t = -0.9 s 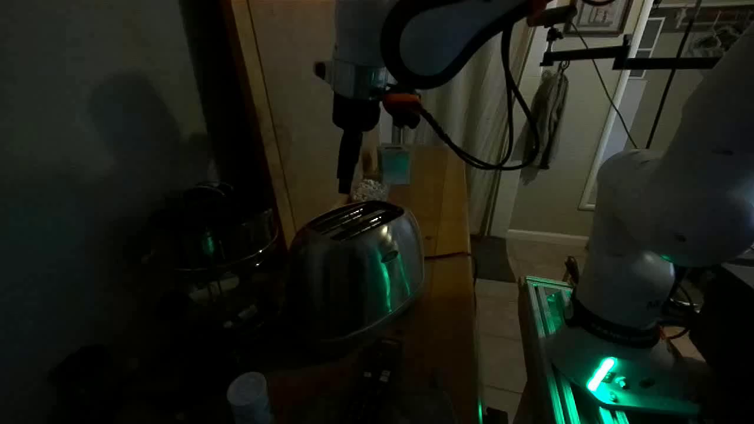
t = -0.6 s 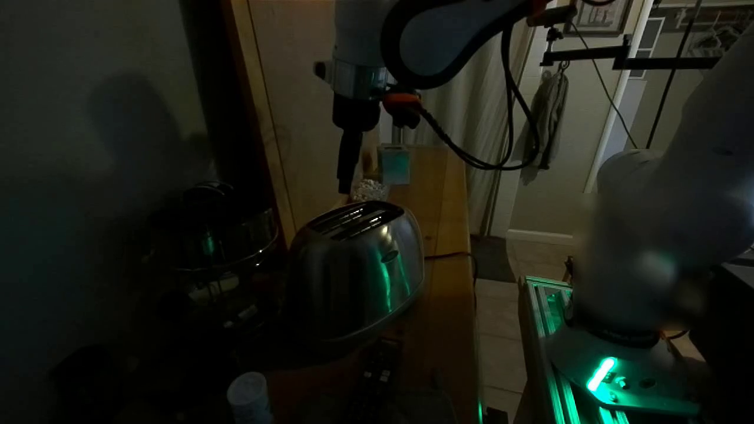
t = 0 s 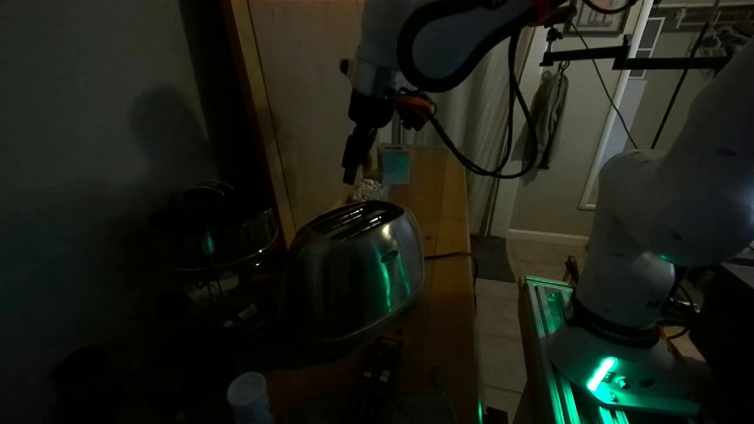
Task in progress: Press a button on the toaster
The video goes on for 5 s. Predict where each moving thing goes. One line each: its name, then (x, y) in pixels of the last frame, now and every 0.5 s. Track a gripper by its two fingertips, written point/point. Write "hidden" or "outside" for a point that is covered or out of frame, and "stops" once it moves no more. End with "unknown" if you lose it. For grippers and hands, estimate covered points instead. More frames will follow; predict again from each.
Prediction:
gripper: (360, 163)/(348, 182) (391, 175)/(372, 183) (422, 195)/(396, 198) (442, 225)/(416, 223) (436, 244)/(426, 241) (426, 250)/(426, 250) (431, 250)/(430, 250) (427, 253)/(427, 253) stops

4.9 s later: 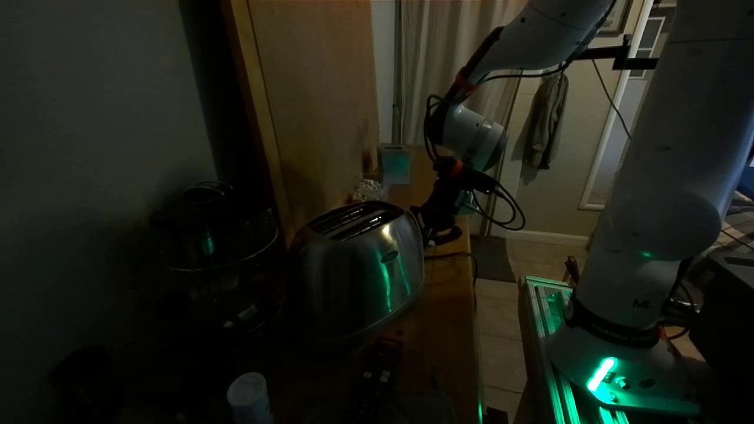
gripper: (422, 255)/(421, 255) (422, 255)/(421, 254) (422, 255)/(421, 255) (421, 255)/(421, 254) (421, 255)/(421, 254) (422, 257)/(416, 254) (438, 253)/(414, 245) (445, 225)/(413, 222) (436, 194)/(407, 198) (420, 171)/(397, 180) (413, 170)/(397, 182)

